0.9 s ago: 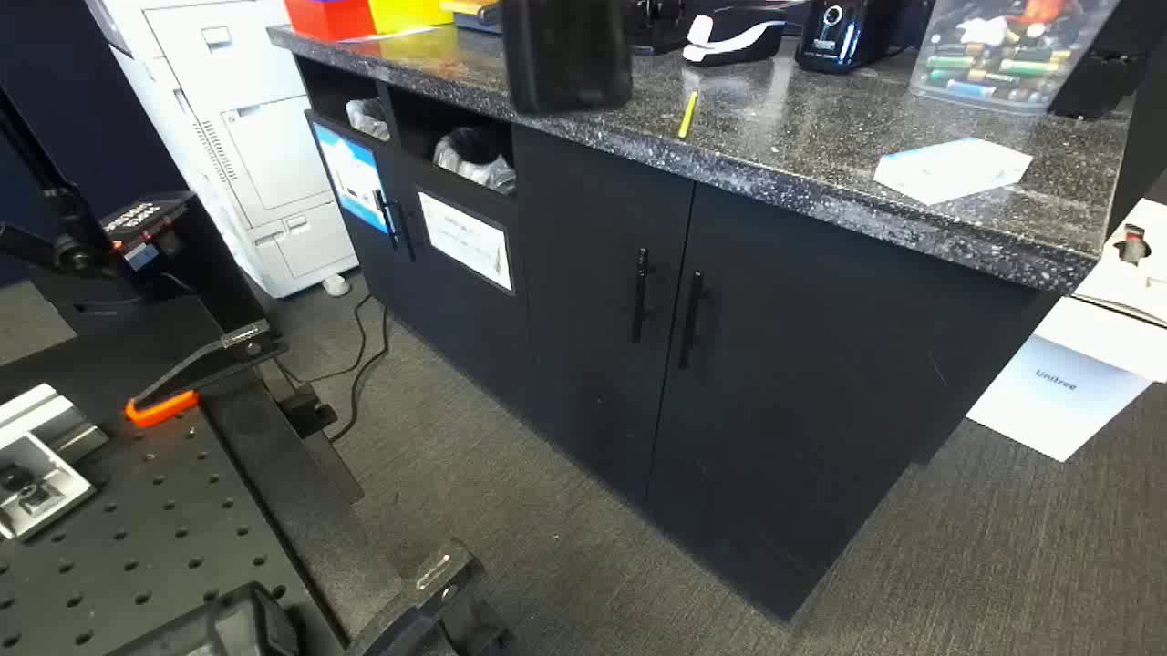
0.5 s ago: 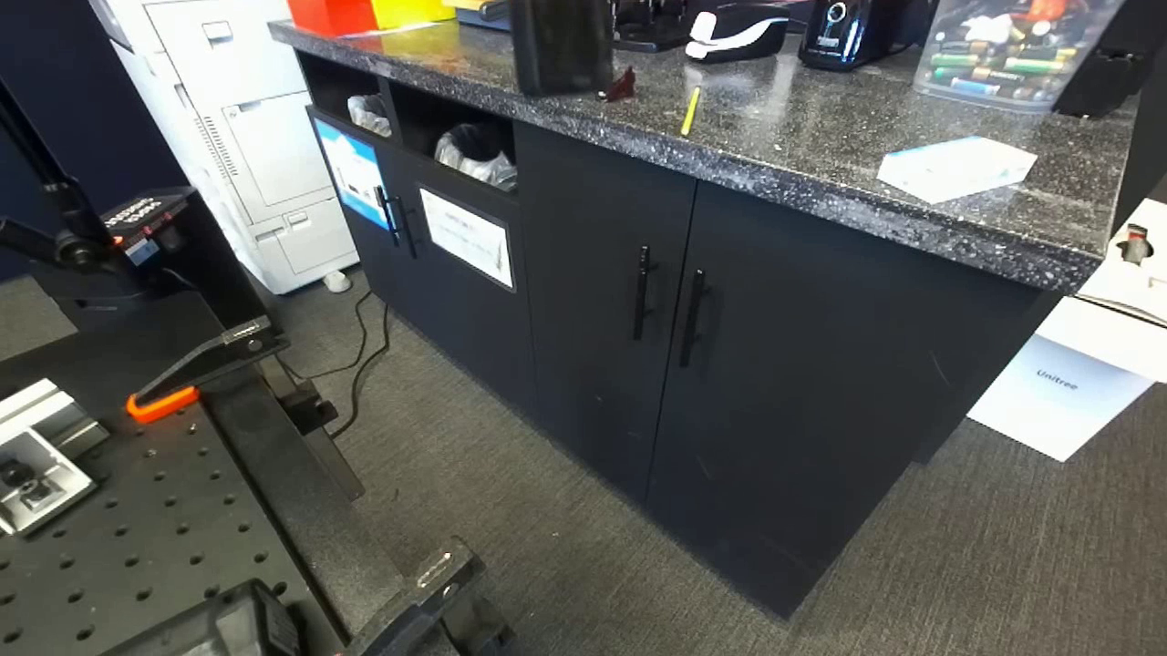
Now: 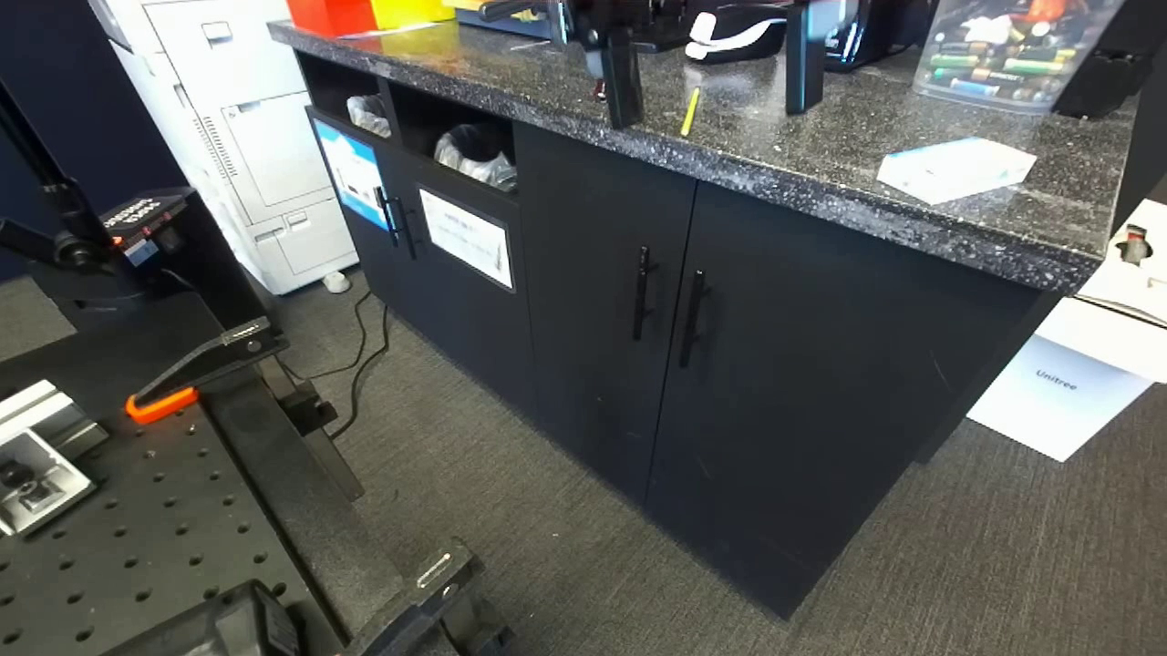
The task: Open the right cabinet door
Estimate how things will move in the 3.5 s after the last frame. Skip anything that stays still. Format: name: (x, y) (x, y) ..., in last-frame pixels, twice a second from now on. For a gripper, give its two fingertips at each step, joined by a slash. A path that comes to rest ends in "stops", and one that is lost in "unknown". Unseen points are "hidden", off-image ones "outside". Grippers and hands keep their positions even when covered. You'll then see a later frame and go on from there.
black cabinet door: (810, 372) (810, 372) (810, 372) (810, 372) (810, 372) (808, 373) (801, 383) (788, 413)
robot gripper: (625, 124)/(802, 109) (636, 282)/(740, 305) (634, 329)/(704, 352) (662, 329)/(728, 354) (671, 302)/(729, 329) (671, 307)/(703, 323) (667, 337)/(680, 344) (649, 402)/(663, 410)

